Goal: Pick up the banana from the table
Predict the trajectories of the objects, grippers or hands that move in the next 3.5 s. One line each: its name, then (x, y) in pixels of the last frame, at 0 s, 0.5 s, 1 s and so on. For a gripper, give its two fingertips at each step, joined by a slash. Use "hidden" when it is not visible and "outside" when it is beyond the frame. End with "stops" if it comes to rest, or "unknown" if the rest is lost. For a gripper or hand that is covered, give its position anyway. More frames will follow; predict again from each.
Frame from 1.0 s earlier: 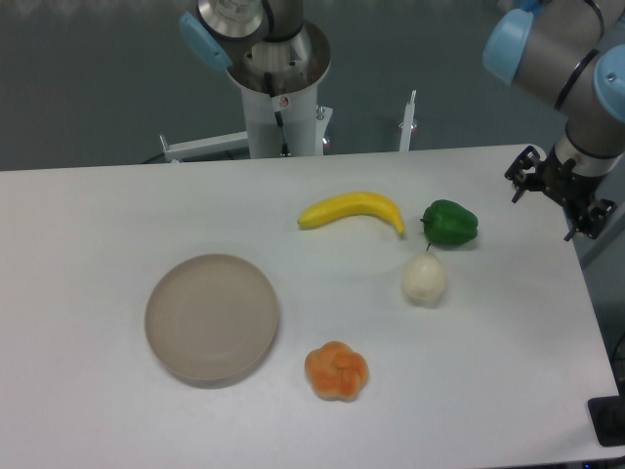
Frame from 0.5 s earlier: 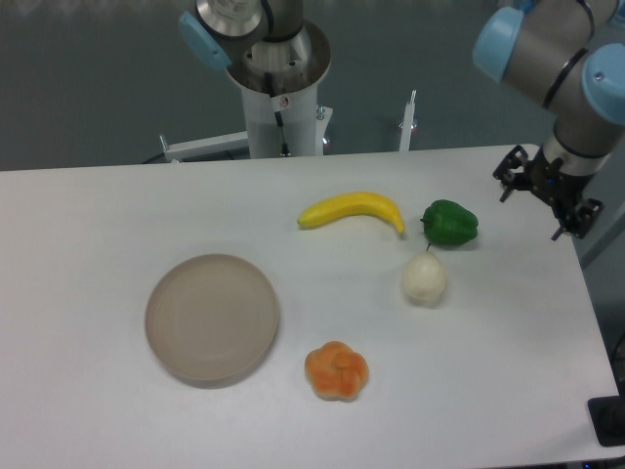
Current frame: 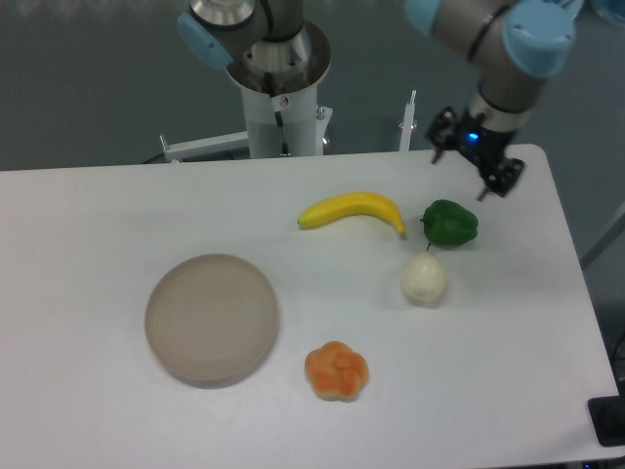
yellow banana: (353, 209) (353, 209) (353, 209) (355, 209) (361, 208) (367, 208) (388, 199) (409, 191)
gripper: (481, 197)/(438, 163) (392, 182)/(359, 146) (376, 206)/(346, 171) (369, 216)/(341, 182) (360, 222)/(334, 187) (357, 214)/(348, 202) (378, 200)/(367, 187) (394, 195)/(381, 183)

